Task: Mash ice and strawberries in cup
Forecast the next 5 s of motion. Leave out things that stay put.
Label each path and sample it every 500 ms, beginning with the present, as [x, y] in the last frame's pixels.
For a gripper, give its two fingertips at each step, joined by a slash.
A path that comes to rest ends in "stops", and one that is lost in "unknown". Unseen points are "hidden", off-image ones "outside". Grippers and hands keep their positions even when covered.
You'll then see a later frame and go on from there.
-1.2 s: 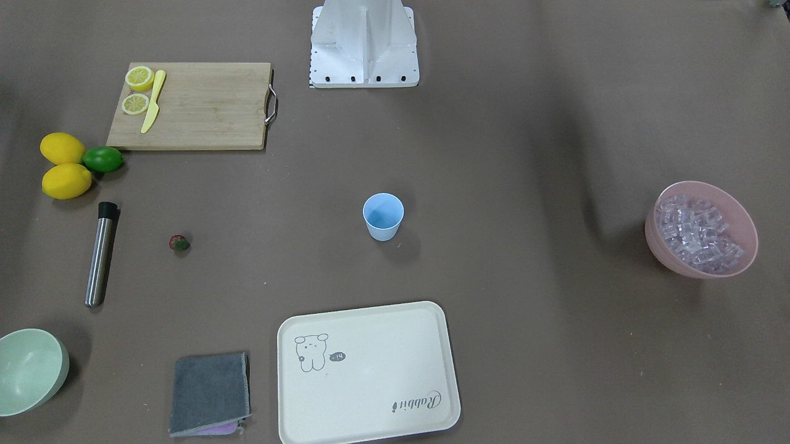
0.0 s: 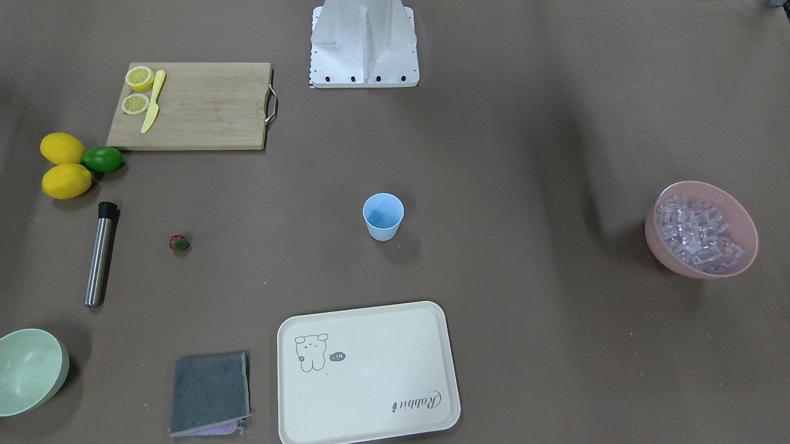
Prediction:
robot's left gripper: outside outside outside outside/[780, 179] [782, 222]/[731, 207] [748, 239]/[702, 226] [725, 247]/[689, 238] [716, 245]/[682, 236] [711, 243]/[678, 234] stops

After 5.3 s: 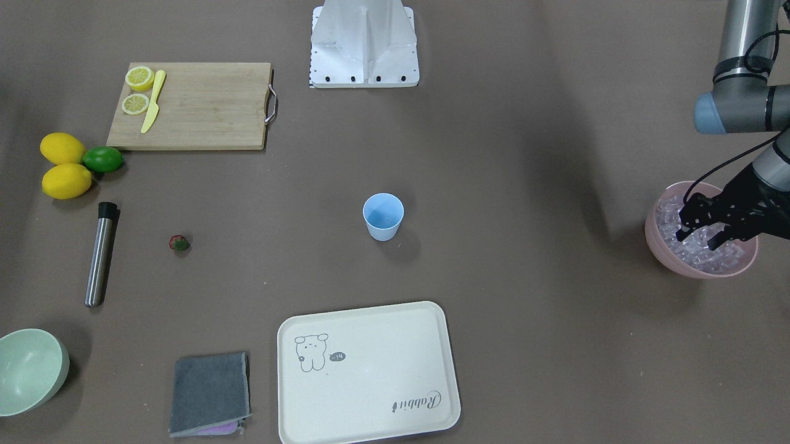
clear ice cube: [694, 247] [694, 247] [694, 247] [694, 247] [711, 244] [733, 242] [733, 240] [569, 231] [436, 221] [411, 211] [386, 201]
robot's left gripper: [709, 247]/[678, 239] [707, 248]/[679, 239] [702, 247]/[682, 241] [700, 247]/[684, 243] [700, 245]/[688, 242] [742, 238]/[730, 234] [750, 245]/[736, 241] [564, 245]/[552, 240] [431, 219]/[419, 213] [401, 208]/[389, 202] [392, 202]/[380, 197]

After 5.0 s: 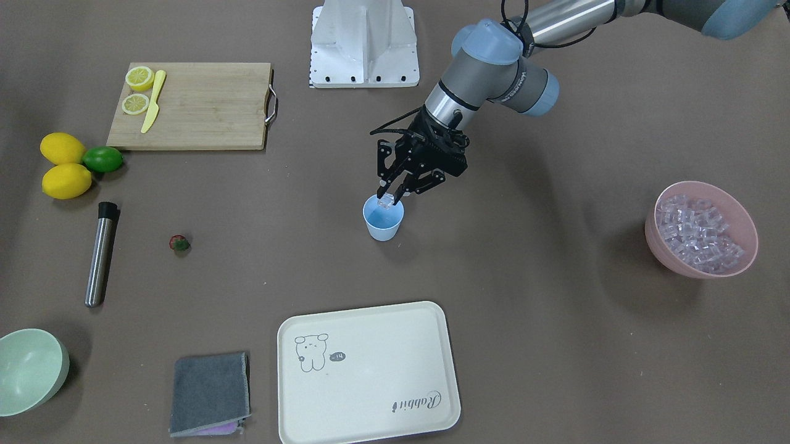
clear ice cube: [386, 201] [386, 213] [385, 221] stops
robot's left gripper: [392, 202]/[380, 197] [392, 208]/[380, 203] [410, 211]/[369, 194] [495, 195]/[447, 183] [660, 199]/[606, 188] [726, 187]/[673, 176] [754, 190]/[703, 184] [749, 205]/[703, 206] [738, 218]/[697, 222] [723, 220]/[682, 225] [711, 220]/[680, 224]

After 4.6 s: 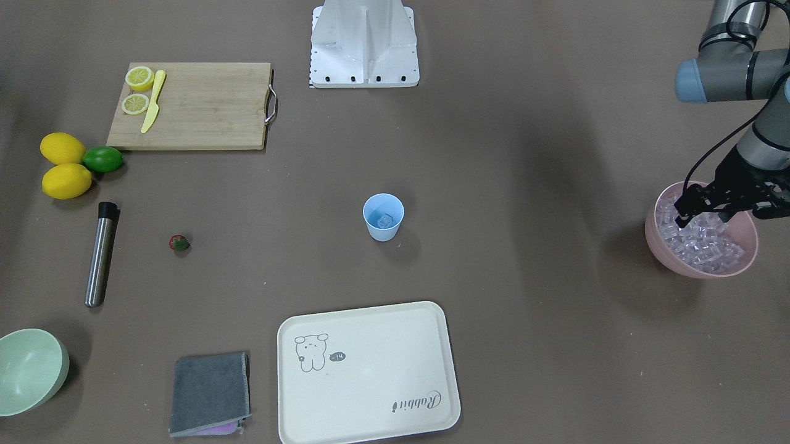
clear ice cube: [686, 223] [686, 223] [686, 223] [687, 222] [689, 221] [690, 220] [696, 216] [701, 213] [702, 225] [610, 218] [472, 201]
robot's left gripper: [721, 220]/[680, 225] [707, 221]/[679, 224] [697, 221]/[673, 224] [697, 220]/[675, 222] [697, 218]/[677, 220] [697, 219]/[679, 220] [695, 219]/[683, 219] [708, 212]/[695, 212] [729, 219]/[716, 219] [585, 237]/[572, 234] [433, 209]/[420, 206]

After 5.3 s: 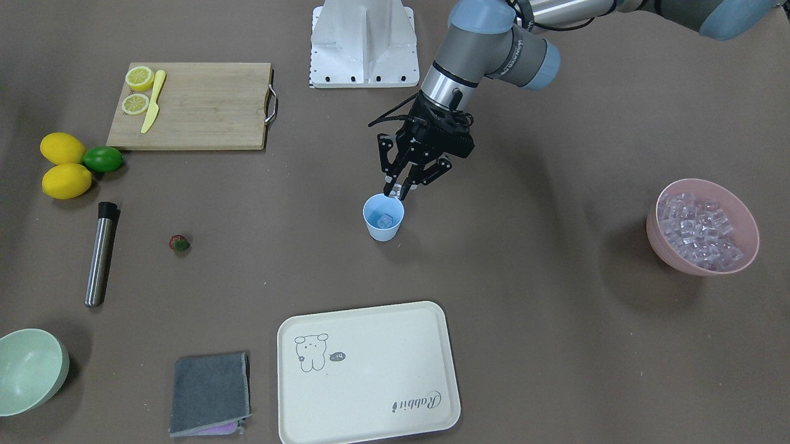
clear ice cube: [395, 191] [390, 203] [385, 215] stops
robot's left gripper: [401, 198]/[389, 195] [393, 208]/[382, 205] [390, 218]/[378, 214] [412, 211]/[367, 199] [523, 209]/[473, 208] [680, 193]/[634, 208] [727, 174]/[700, 201] [727, 193]/[715, 225] [731, 197]/[722, 230] [726, 204]/[716, 237] [722, 223]/[715, 257]

